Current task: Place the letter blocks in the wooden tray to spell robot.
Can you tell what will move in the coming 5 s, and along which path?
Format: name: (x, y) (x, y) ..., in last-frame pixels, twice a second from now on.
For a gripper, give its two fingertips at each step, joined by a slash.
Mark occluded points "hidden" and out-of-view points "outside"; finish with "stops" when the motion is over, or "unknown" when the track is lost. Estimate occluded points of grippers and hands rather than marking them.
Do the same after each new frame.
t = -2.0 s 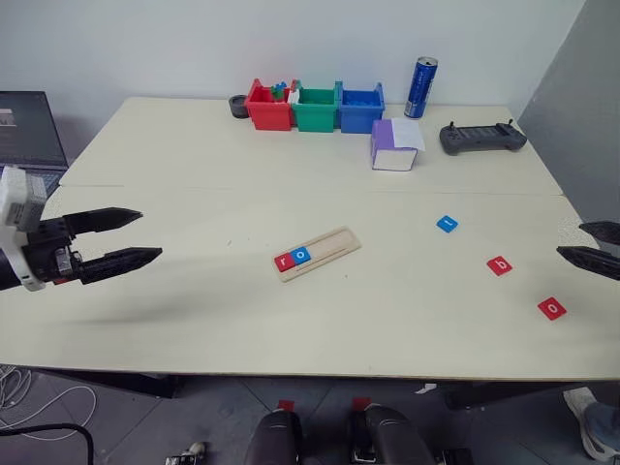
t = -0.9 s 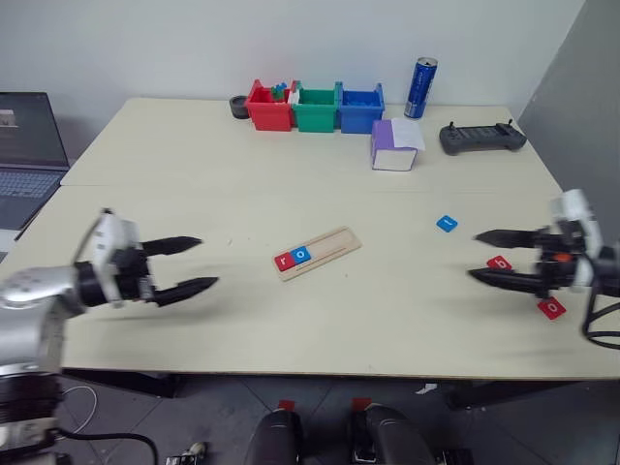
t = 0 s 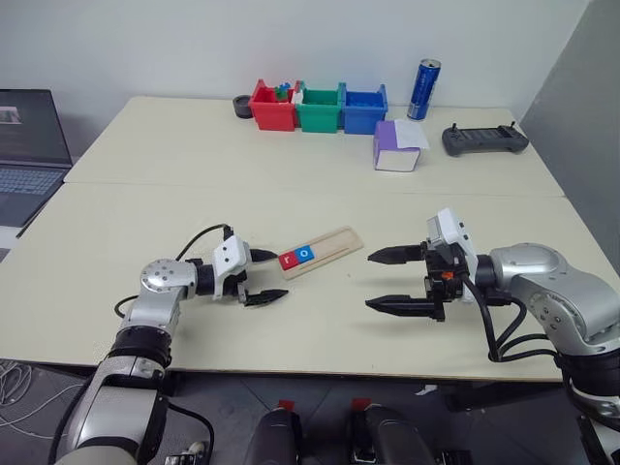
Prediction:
wooden tray: (320, 253) (319, 253) (324, 258) (343, 275) (373, 299) (378, 306) (375, 305) stops
red letter r block: (288, 261) (291, 259) (294, 262) (310, 274) (337, 292) (341, 299) stops
blue letter o block: (303, 254) (307, 252) (311, 256) (329, 272) (357, 293) (362, 301) stops
left gripper: (278, 256)/(289, 292) (293, 248)/(304, 281) (297, 250)/(307, 281) (314, 265)/(318, 294) (342, 282)/(342, 313) (347, 287)/(347, 322) (335, 285)/(333, 327) (299, 267)/(299, 312) (257, 252)/(259, 297) (248, 257)/(247, 304) (253, 262)/(249, 308)
right gripper: (367, 258)/(365, 302) (363, 261)/(360, 306) (373, 264)/(369, 309) (398, 276)/(390, 318) (422, 295)/(407, 335) (427, 294)/(412, 333) (436, 289)/(419, 328) (494, 277)/(474, 311) (571, 263)/(546, 290) (576, 259)/(552, 285) (566, 262)/(531, 280)

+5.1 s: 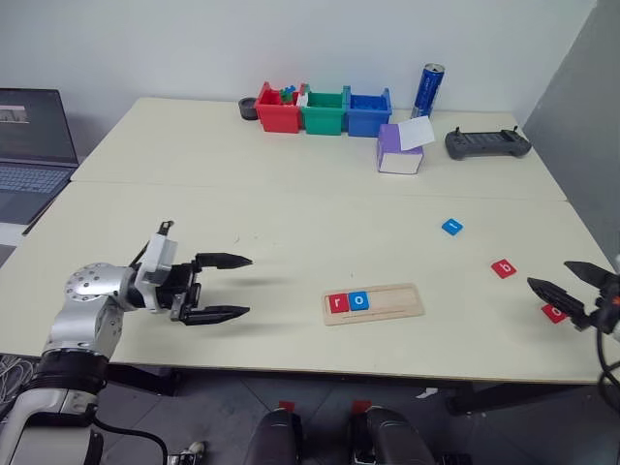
red letter b block: (504, 268) (504, 268) (504, 268) (493, 271) (466, 288) (458, 291) (457, 291) (452, 292) (420, 295) (381, 298) (376, 299)
left gripper: (254, 263)/(250, 309) (258, 267)/(253, 314) (257, 265)/(251, 313) (255, 264)/(250, 312) (252, 266)/(246, 314) (249, 269)/(244, 317) (248, 273)/(242, 322) (244, 273)/(239, 323) (248, 276)/(242, 327) (255, 280)/(249, 332) (258, 281)/(253, 333)
right gripper: (564, 263)/(527, 279) (536, 255)/(502, 267) (515, 258)/(486, 268) (502, 269)/(483, 273) (475, 285)/(451, 290) (468, 276)/(449, 294) (465, 266)/(463, 302) (452, 280)/(454, 305) (420, 285)/(424, 304) (380, 286)/(387, 307) (374, 288)/(381, 309)

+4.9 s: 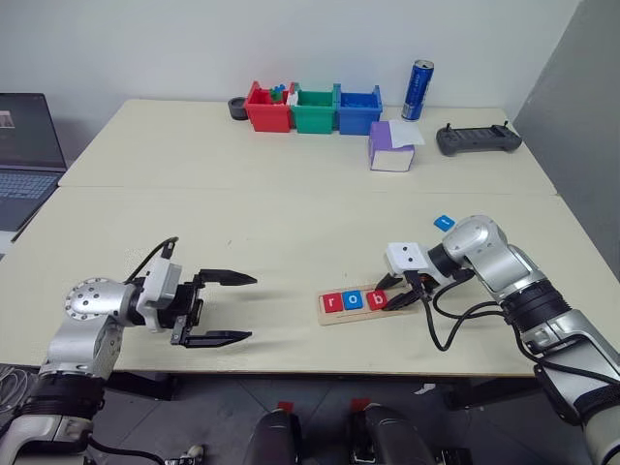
red letter b block: (377, 299) (372, 298) (369, 298) (364, 298) (364, 296) (365, 298) (369, 300) (367, 299) stops
red letter o block: hidden hidden hidden (550, 306) hidden (552, 307) (558, 313) (556, 309) (556, 309) (552, 305) (532, 299)
left gripper: (258, 281)/(253, 333) (259, 281)/(255, 334) (261, 281)/(256, 334) (261, 279)/(256, 331) (260, 279)/(256, 331) (259, 277)/(255, 329) (261, 276)/(256, 327) (262, 274)/(256, 324) stops
right gripper: (375, 289)/(382, 309) (370, 288)/(377, 308) (367, 288)/(374, 308) (363, 287)/(369, 307) (363, 284)/(369, 306) (377, 279)/(380, 299) (453, 237)/(434, 258) (539, 262)/(505, 270) (589, 297)/(551, 299) (576, 302)/(544, 305) (545, 295)/(522, 300)

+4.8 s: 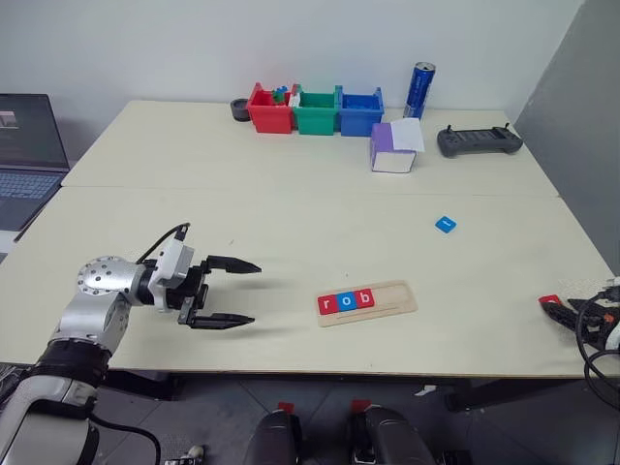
red letter o block: (551, 304) (503, 292) (472, 287) (461, 286) (462, 286) (456, 285) (429, 281) (393, 283) (383, 292) stops
left gripper: (262, 270)/(255, 320) (261, 270)/(255, 319) (259, 265)/(254, 313) (258, 264)/(253, 311) (243, 270)/(238, 321) (238, 273)/(233, 325) (239, 272)/(234, 324) (244, 274)/(239, 325) (252, 283)/(247, 336) stops
right gripper: (567, 299)/(542, 304) (513, 289)/(493, 294) (489, 265)/(462, 276) (470, 264)/(465, 294) (460, 268)/(462, 298) (455, 273)/(457, 297) (432, 272)/(434, 292) (395, 273)/(399, 293) (384, 281)/(389, 301) stops

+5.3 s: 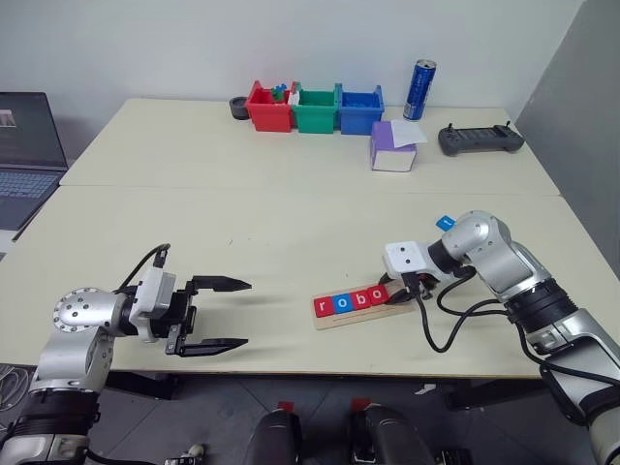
left gripper: (252, 287)/(248, 340) (252, 286)/(248, 339) (251, 282)/(248, 336) (252, 277)/(249, 330) stops
right gripper: (379, 282)/(384, 303) (376, 271)/(387, 306) (379, 246)/(377, 272) (372, 276)/(372, 280) (387, 284)/(387, 288) (401, 292)/(401, 295) (387, 303)/(387, 307) (392, 294)/(392, 297) (391, 299)/(391, 303) (398, 300)/(398, 304) (387, 305)/(387, 309)

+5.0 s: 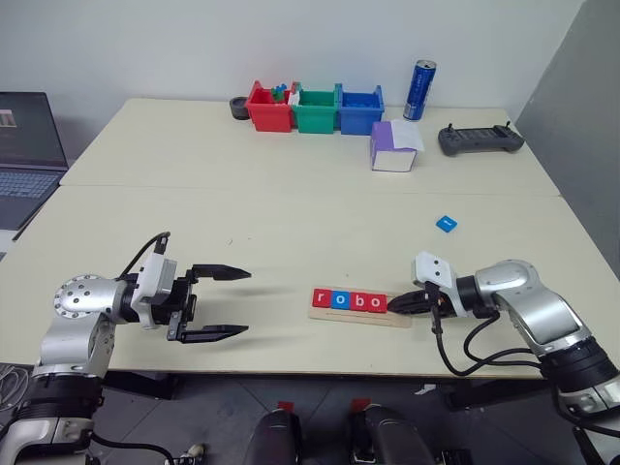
blue letter t block: (447, 224) (447, 224) (445, 223) (435, 223) (440, 255) (445, 283) (448, 286) (450, 288) (450, 287) (431, 292) (399, 305)
right gripper: (387, 305)/(387, 309) (442, 229)/(437, 234) (458, 216)/(432, 234) (446, 221)/(428, 232) (451, 258)/(434, 264) (459, 280)/(442, 293) (465, 273)/(451, 298) (467, 270)/(457, 302) (455, 276)/(452, 299) (432, 282)/(431, 302) (398, 294)/(399, 316)

